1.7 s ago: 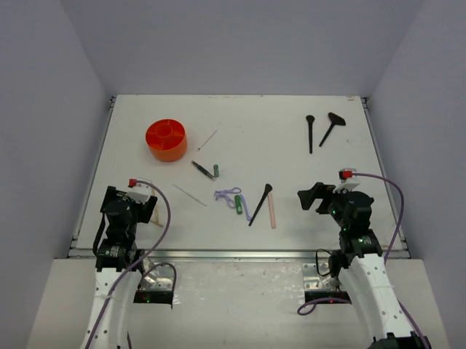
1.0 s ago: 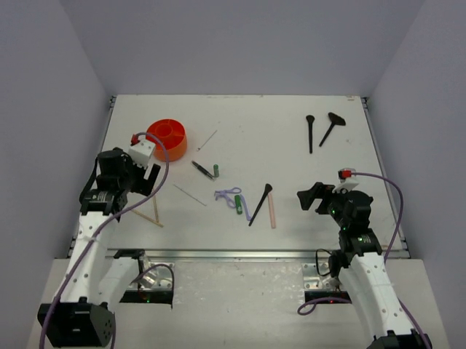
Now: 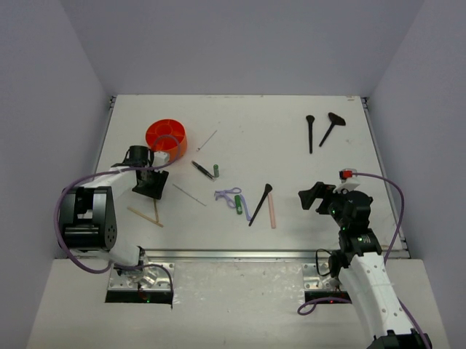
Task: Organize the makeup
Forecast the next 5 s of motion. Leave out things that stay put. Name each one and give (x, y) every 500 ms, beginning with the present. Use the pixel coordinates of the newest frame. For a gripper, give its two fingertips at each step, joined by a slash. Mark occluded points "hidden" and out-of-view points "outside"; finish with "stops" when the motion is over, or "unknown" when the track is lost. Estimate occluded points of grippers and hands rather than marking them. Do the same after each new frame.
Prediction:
light wooden makeup pencil: (156, 204) (156, 204) (156, 204) (155, 203) (155, 202) (159, 196) (160, 176) (158, 136) (152, 114) (150, 120) (152, 129)
gold makeup pencil: (145, 217) (145, 217) (145, 217) (145, 217) (144, 219) (137, 224) (133, 227) stops
robot's left gripper: (149, 193)/(159, 198) (151, 194)/(159, 198) (152, 194)/(160, 196) (154, 193)/(159, 195) (156, 193)/(158, 194) (164, 187)/(164, 187) (166, 167)/(166, 167) (159, 118)/(159, 118) (153, 102)/(153, 102) (152, 113)/(152, 113) (153, 119)/(153, 119)
robot's right gripper: (299, 192)/(320, 194) (300, 192)/(321, 194) (301, 191)/(322, 193) (302, 190)/(323, 193) (302, 190)/(324, 192) (303, 190)/(324, 192) (303, 190)/(325, 192) (300, 188)/(322, 188) (300, 185)/(321, 186) (301, 185)/(322, 185) (303, 184)/(325, 183)

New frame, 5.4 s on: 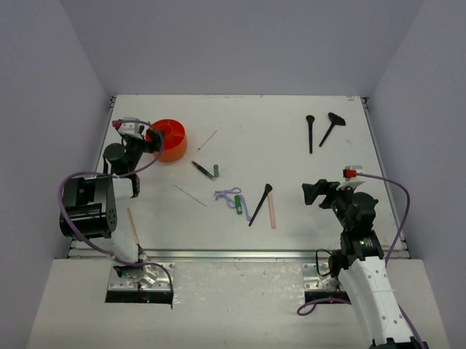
gold makeup pencil: (133, 227) (133, 227) (133, 227) (133, 225) (132, 221) (132, 212) (131, 170) (135, 131) (141, 127) (147, 134) (150, 136)
robot's left gripper: (145, 125)/(162, 130) (109, 111)/(136, 116) (126, 194)/(145, 200) (124, 212)/(138, 214) (131, 218)/(135, 218) (134, 216)/(134, 216) (130, 159)/(130, 159) (129, 122)/(129, 122) (137, 119)/(137, 119) (141, 127)/(146, 127) (131, 115)/(145, 119)
robot's right gripper: (303, 184)/(326, 183) (303, 187)/(324, 190) (291, 200)/(310, 201) (287, 203)/(305, 203) (288, 203)/(306, 203) (290, 201)/(309, 203) (292, 199)/(312, 200) (295, 196)/(315, 197) (295, 194)/(315, 195) stops

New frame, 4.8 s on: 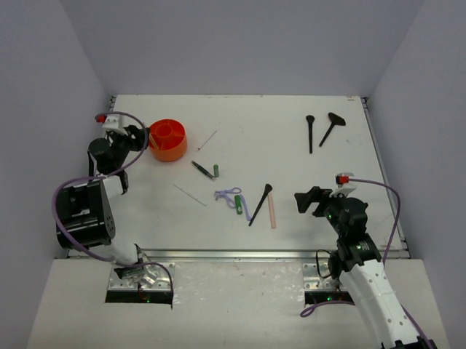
thin silver makeup stick: (190, 195) (190, 195) (190, 195) (190, 195) (190, 195) hidden hidden (167, 133) (147, 114) (146, 113) (150, 122)
robot's left gripper: (137, 126)/(149, 128) (145, 113)/(161, 124) (191, 173)/(194, 196) (191, 180)/(191, 200) (194, 185)/(193, 198) (191, 195)/(191, 195) (185, 196)/(185, 196) (170, 146)/(170, 146) (147, 108)/(147, 108) (146, 115)/(146, 115) (148, 121)/(148, 121)
robot's right gripper: (295, 194)/(316, 194) (295, 196)/(316, 195) (291, 199)/(311, 197) (291, 200)/(311, 197) (291, 201)/(311, 198) (291, 200)/(312, 198) (291, 201)/(312, 199) (292, 201)/(312, 198) (297, 187)/(318, 188) (291, 160)/(312, 164) (288, 159)/(309, 163)

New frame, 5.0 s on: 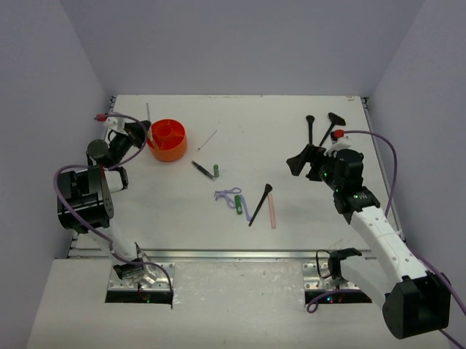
thin silver makeup stick: (150, 123) (151, 129) (151, 134) stops
thin white makeup brush: (208, 140) (208, 140) (208, 140) (208, 140) (208, 140) (208, 140) (208, 140) (210, 140) (178, 107) (146, 100) (145, 127)
robot's left gripper: (148, 121)/(148, 121) (152, 132)/(152, 132) (149, 132)/(151, 133) (148, 133)/(150, 133) (165, 102)/(169, 105) (208, 121)/(216, 126) (208, 128)/(216, 133) (213, 135)/(213, 135) (211, 104)/(211, 104) (144, 97)/(144, 97) (142, 119)/(142, 119)
robot's right gripper: (288, 160)/(309, 163) (288, 163)/(309, 166) (290, 163)/(311, 167) (291, 164)/(313, 167) (291, 171)/(313, 172) (291, 180)/(312, 180) (290, 185)/(312, 185) stops

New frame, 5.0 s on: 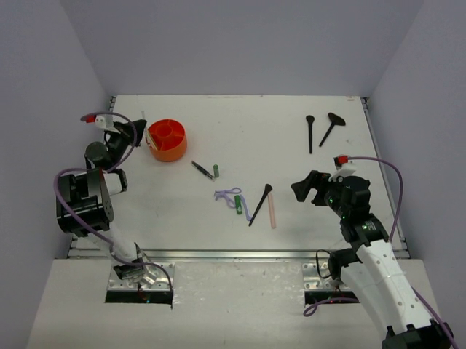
thin white makeup brush: (146, 128) (149, 135) (148, 131) (145, 122) (148, 127) (150, 131) (152, 134) (152, 135) (151, 136) hidden hidden
robot's left gripper: (144, 120)/(144, 120) (148, 127)/(148, 127) (147, 123)/(147, 123) (142, 113)/(142, 113) (146, 119)/(146, 119) (147, 122)/(147, 122) (150, 128)/(150, 128) (149, 128)/(151, 128) (139, 114)/(144, 115) (195, 119)/(206, 133) (213, 149)/(222, 163)
robot's right gripper: (293, 185)/(314, 186) (293, 184)/(314, 186) (295, 180)/(317, 183) (295, 181)/(317, 183) (295, 177)/(317, 178) (295, 177)/(317, 179) (296, 175)/(319, 176) (297, 174)/(320, 175) (296, 176)/(319, 178) (294, 184)/(316, 184) (292, 191)/(314, 190)

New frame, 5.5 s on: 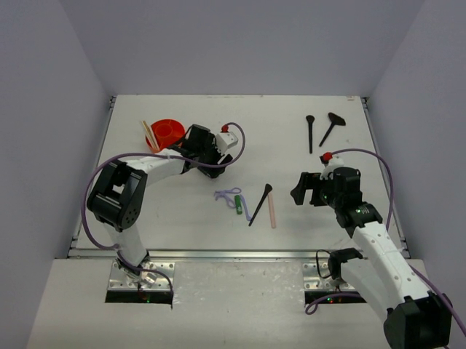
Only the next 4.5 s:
robot's left gripper: (215, 158)/(223, 170) (215, 159)/(222, 169) (216, 161)/(222, 170) (218, 166)/(219, 168) (215, 152)/(217, 154) (174, 121)/(177, 123) (173, 129)/(175, 131) (172, 141)/(175, 143) (168, 122)/(185, 132) (157, 126)/(179, 137)
robot's right gripper: (291, 192)/(314, 191) (292, 191)/(315, 190) (293, 191)/(316, 190) (293, 190)/(316, 189) (293, 189)/(316, 188) (294, 188)/(317, 186) (295, 188)/(318, 186) (295, 189)/(318, 187) (293, 192)/(309, 191) (249, 206)/(263, 200)

